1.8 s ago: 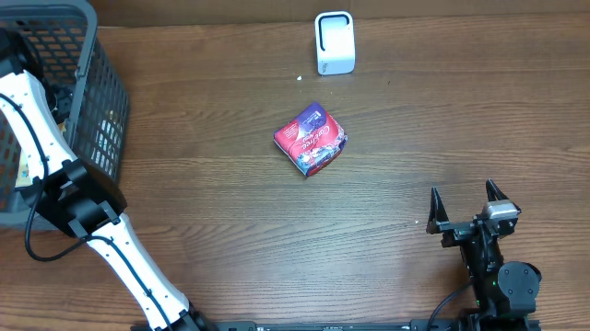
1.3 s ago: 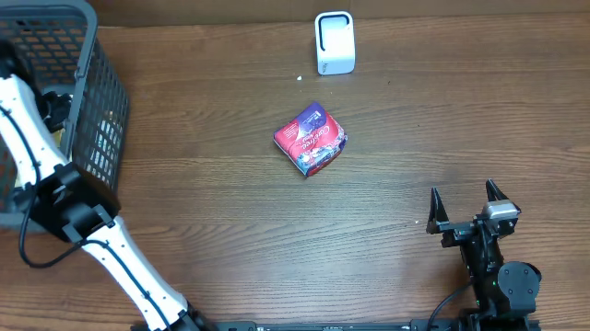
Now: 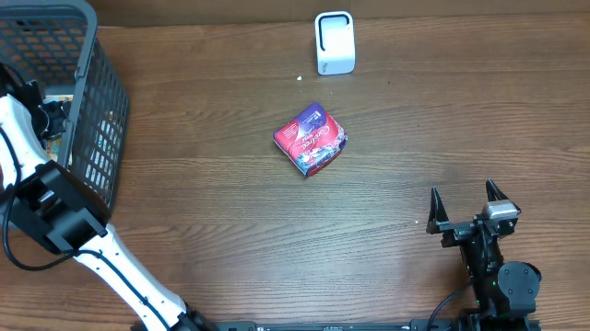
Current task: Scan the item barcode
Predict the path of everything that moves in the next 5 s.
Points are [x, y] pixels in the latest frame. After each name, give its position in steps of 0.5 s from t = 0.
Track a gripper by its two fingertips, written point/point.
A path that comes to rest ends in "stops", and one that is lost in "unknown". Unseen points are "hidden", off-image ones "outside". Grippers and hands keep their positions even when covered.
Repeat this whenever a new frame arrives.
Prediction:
yellow printed pouch: [61, 142] [61, 142] [58, 136] [76, 84] [128, 47] [296, 76] [365, 130] [367, 144] [368, 159] stops
robot's left gripper: [39, 146]/[77, 129] [61, 144]/[61, 144] [61, 143]/[61, 143] outside [147, 39]/[147, 39] [308, 84]/[308, 84] [356, 130]/[371, 131] [329, 113]/[364, 112] [177, 71]/[229, 59] outside/[39, 82] outside/[23, 101]

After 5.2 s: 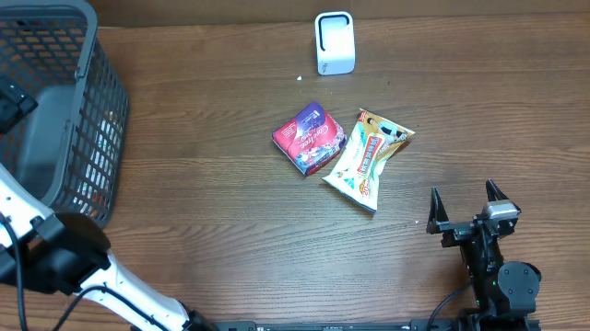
robot's left gripper: outside/[30, 109] [28, 164]/[61, 135] [56, 173]/[90, 148] [67, 165]/[103, 144] [74, 164]/[110, 143] [81, 165]/[111, 149] [89, 167]/[103, 160] [76, 150]/[81, 147] [22, 102]/[38, 90] [56, 139]/[84, 120] [84, 158]/[106, 143]

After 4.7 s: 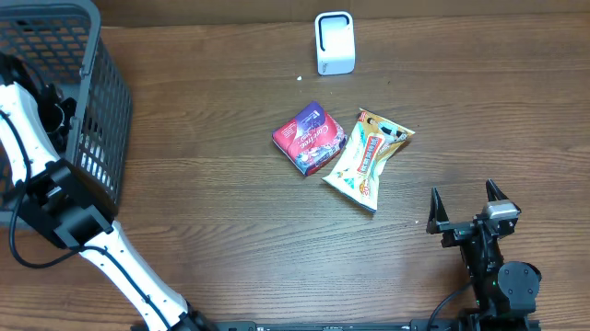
white tube with gold cap: [90, 152] [89, 150] [66, 120] [40, 86] [133, 46] [254, 54] [330, 118] [339, 140] [339, 151] stops
robot's left gripper: [74, 148]/[98, 131] [87, 162]/[104, 152] [89, 154]/[90, 154] [32, 74]/[32, 74] [129, 20]/[130, 20] [261, 40]/[261, 40] [339, 117]/[340, 117] [336, 142]/[348, 145] [327, 109]/[340, 110] [215, 51]/[258, 42] [48, 88]/[83, 45]

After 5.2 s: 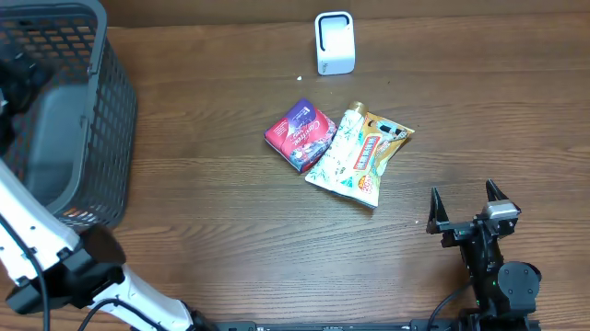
small orange tissue packet: [78, 215] [78, 215] [78, 215] [79, 214] [81, 213] [82, 211] [84, 210] [85, 210] [85, 210] [43, 159] [72, 83]
robot's left gripper: [17, 132]/[44, 81] [0, 191]/[18, 140] [41, 193]/[54, 147] [58, 217]/[67, 173] [78, 230]/[86, 188] [79, 219]/[83, 203] [74, 227]/[85, 191] [78, 225]/[87, 197] [84, 212]/[85, 211] [30, 170]/[30, 169] [45, 76]/[45, 75]

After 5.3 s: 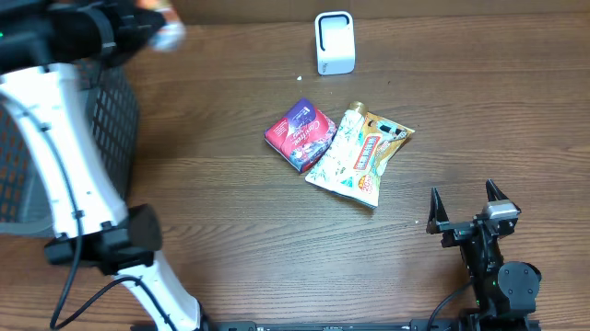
small orange tissue packet: [163, 26] [303, 87] [360, 123] [361, 142] [361, 153] stops
robot's left gripper: [166, 25]/[167, 24] [335, 78]/[336, 78] [355, 139]/[381, 143] [314, 114]/[359, 113] [249, 85]/[308, 81] [191, 85]/[248, 68] [119, 99]/[170, 68] [109, 102]/[159, 68] stops
robot's right gripper: [434, 188]/[486, 182] [434, 188]/[486, 181] [434, 188]/[486, 181] [434, 188]/[486, 181] [434, 188]/[486, 182] [434, 188]/[486, 181] [434, 188]/[486, 181] [408, 222]/[461, 184] [418, 198]/[472, 151] [382, 134]/[399, 105] [370, 124]/[409, 131]

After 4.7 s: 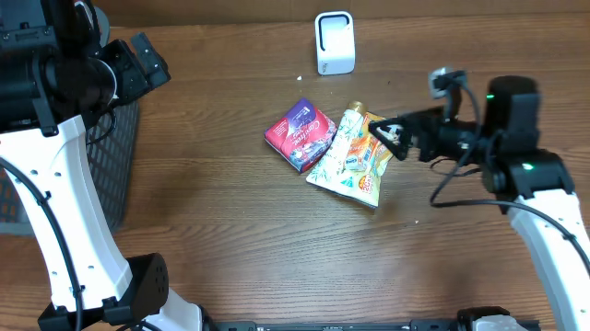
yellow printed pouch: [367, 158] [367, 158] [367, 158] [372, 163] [393, 183] [393, 182] [393, 183] [395, 185] stops
small orange tissue packet: [361, 153] [361, 153] [361, 153] [364, 156] [382, 170] [377, 168] [375, 168] [377, 170] [379, 172] [322, 131] [307, 138]
robot's right gripper: [369, 128]/[396, 122] [354, 113]/[392, 117] [342, 115]/[369, 125] [349, 139]/[365, 146] [383, 151]/[407, 158] [373, 152]/[399, 158] [361, 156]/[386, 162] [378, 163]/[390, 166] [385, 166]/[385, 166] [319, 122]/[319, 122] [288, 134]/[288, 134]

